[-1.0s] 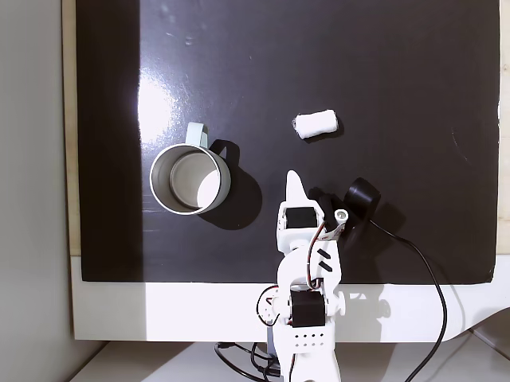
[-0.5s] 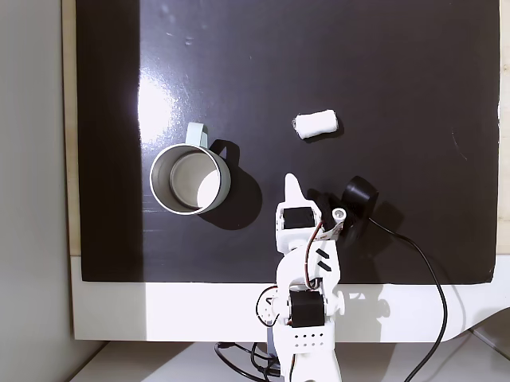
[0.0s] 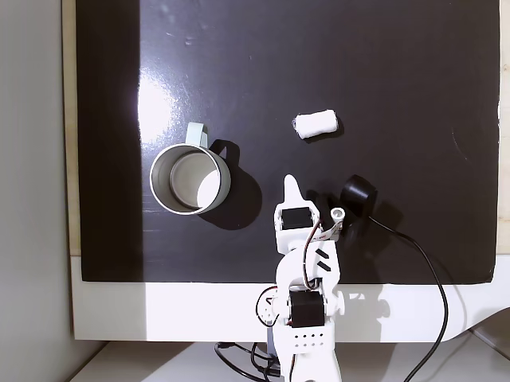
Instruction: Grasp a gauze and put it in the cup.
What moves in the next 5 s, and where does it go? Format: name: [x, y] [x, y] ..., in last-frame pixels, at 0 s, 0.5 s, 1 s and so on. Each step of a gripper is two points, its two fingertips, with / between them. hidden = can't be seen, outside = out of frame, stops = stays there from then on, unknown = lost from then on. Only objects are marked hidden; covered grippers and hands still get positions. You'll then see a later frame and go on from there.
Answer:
gripper: [294, 177]/[294, 177] [326, 166]/[327, 161] [337, 143]/[340, 115] [331, 140]/[333, 111] [318, 135]/[317, 107] [316, 132]/[315, 117] [318, 133]/[318, 127] [313, 117]/[312, 110] [281, 121]/[280, 114] [203, 153]/[199, 147] [210, 172]/[207, 166]

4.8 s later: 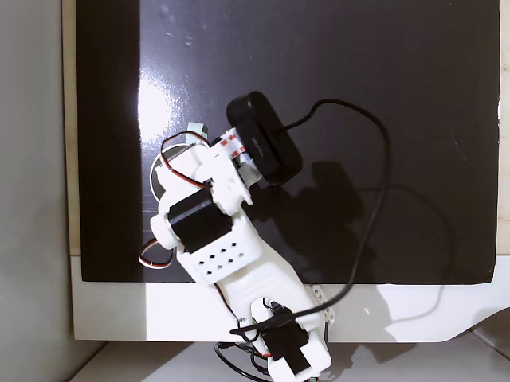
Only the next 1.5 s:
gripper: [206, 168]/[203, 163] [211, 174]/[208, 169] [204, 178]/[193, 164] [202, 178]/[178, 149]

